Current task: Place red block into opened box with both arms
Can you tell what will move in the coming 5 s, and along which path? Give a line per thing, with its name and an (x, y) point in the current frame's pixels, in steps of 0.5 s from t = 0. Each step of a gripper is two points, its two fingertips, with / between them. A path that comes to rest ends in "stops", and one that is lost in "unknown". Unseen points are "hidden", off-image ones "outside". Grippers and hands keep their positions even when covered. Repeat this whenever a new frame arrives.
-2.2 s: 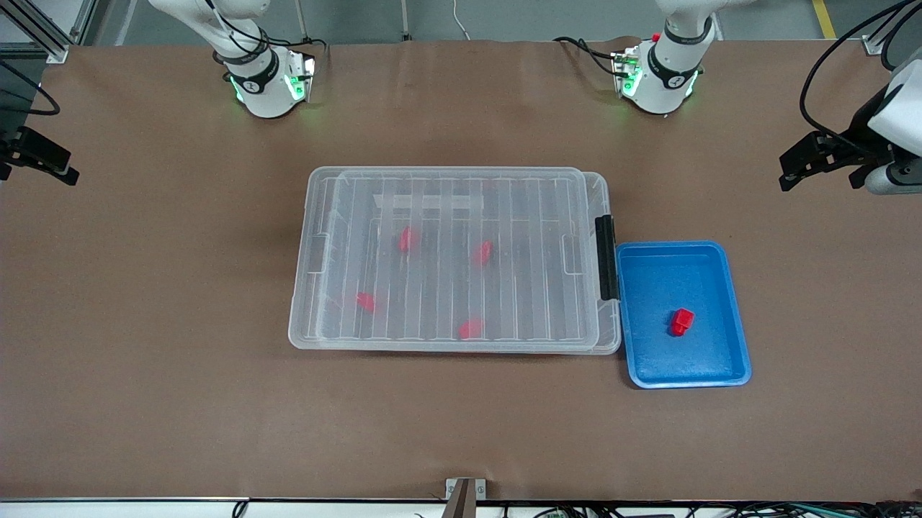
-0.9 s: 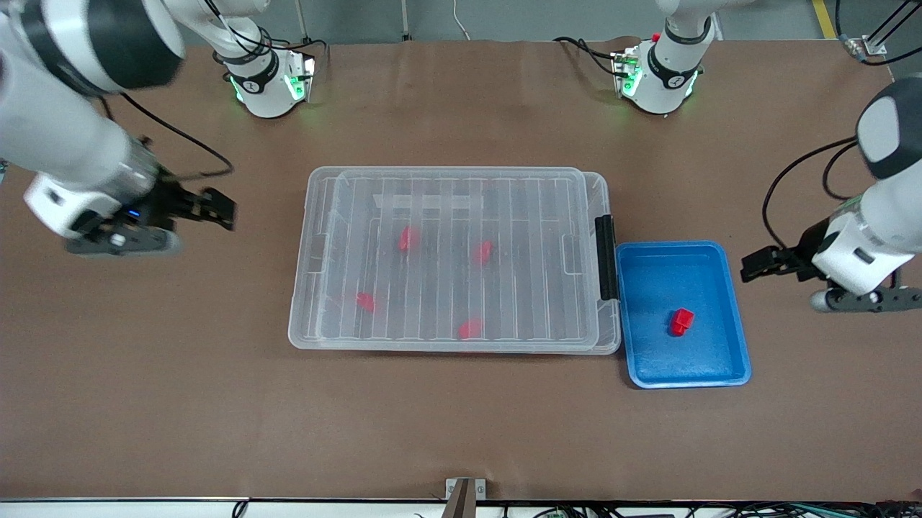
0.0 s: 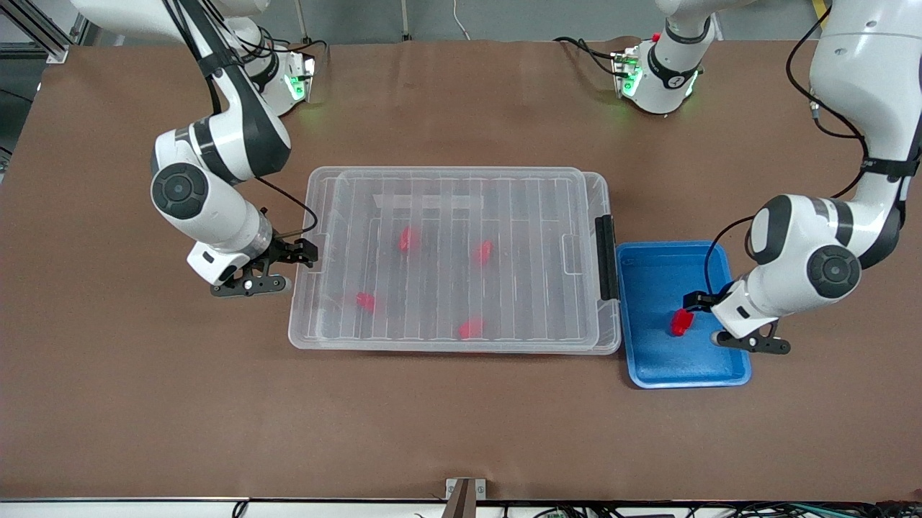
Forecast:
clear plastic lid: (445, 259) (445, 259) (433, 259) (420, 259) (406, 259) (386, 259) (365, 259) stops
robot's left gripper: (690, 309)/(728, 314) (679, 314)/(709, 321) (676, 316)/(698, 321) (684, 324)/(698, 327) (677, 308)/(695, 311) (589, 275)/(607, 274) (548, 267)/(564, 266) (530, 269)/(545, 268) (532, 269)/(546, 268) (531, 267)/(545, 267) (529, 270)/(554, 269)
robot's right gripper: (266, 268)/(309, 263) (264, 268)/(307, 263) (262, 270)/(305, 264) (246, 269)/(290, 265) (225, 267)/(270, 264) (198, 268)/(244, 264) (178, 270)/(224, 265) (160, 269)/(209, 268) (91, 219)/(147, 227) (15, 174)/(71, 182) (17, 172)/(77, 176)

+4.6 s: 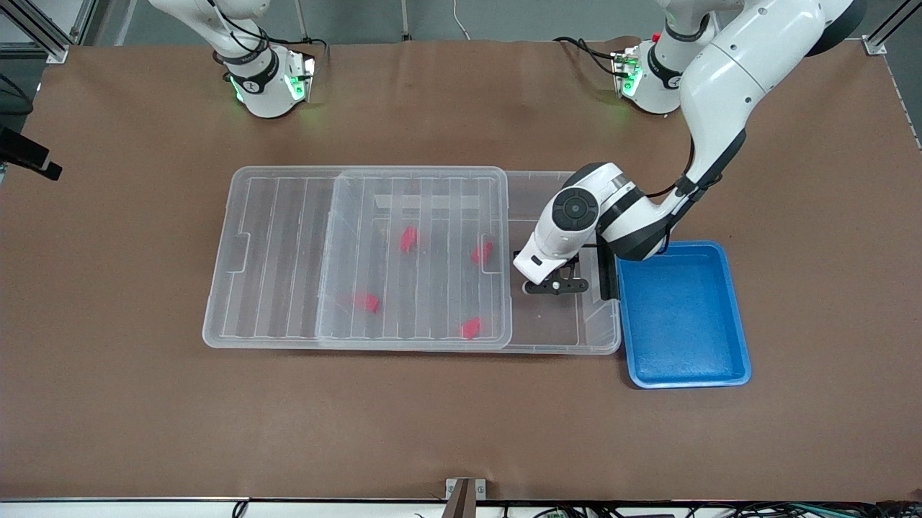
clear plastic lid: (362, 259) (362, 259) (362, 259) (362, 259) (362, 259) (362, 259) (364, 259) (371, 259) (394, 258) (420, 258) (440, 259)
robot's left gripper: (531, 267)/(546, 267) (527, 273)/(558, 271) (532, 278)/(572, 275) (548, 277)/(594, 271) (646, 292)/(703, 282) (693, 263)/(751, 250) (748, 221)/(812, 216) (778, 176)/(838, 172) (778, 158)/(839, 154) (777, 162)/(837, 158) (776, 166)/(835, 163)
robot's right gripper: (3, 169)/(59, 176) (21, 173)/(82, 177) (21, 174)/(82, 177) (59, 222)/(97, 225) (132, 263)/(134, 263) (180, 267)/(180, 267) (212, 261)/(213, 261) (228, 259)/(228, 259) (248, 255)/(249, 255) (276, 255)/(277, 255) (296, 258)/(296, 258)

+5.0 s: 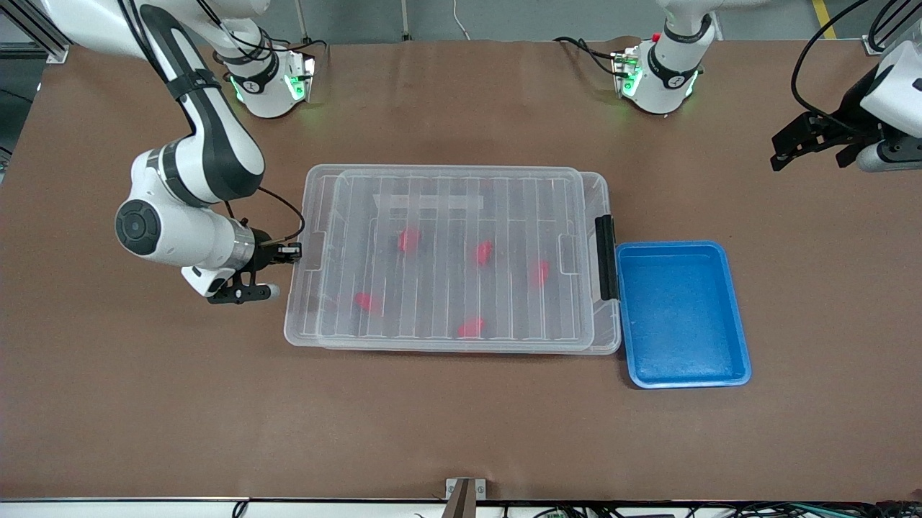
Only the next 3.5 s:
clear plastic lid: (441, 259) (444, 259) (448, 259) (457, 260) stops
robot's right gripper: (297, 259)/(297, 258) (301, 260)/(301, 260) (302, 261)/(303, 261) (301, 262)/(309, 261) (231, 263)/(270, 262) (104, 231)/(156, 236) (8, 157)/(68, 169) (1, 167)/(63, 177)

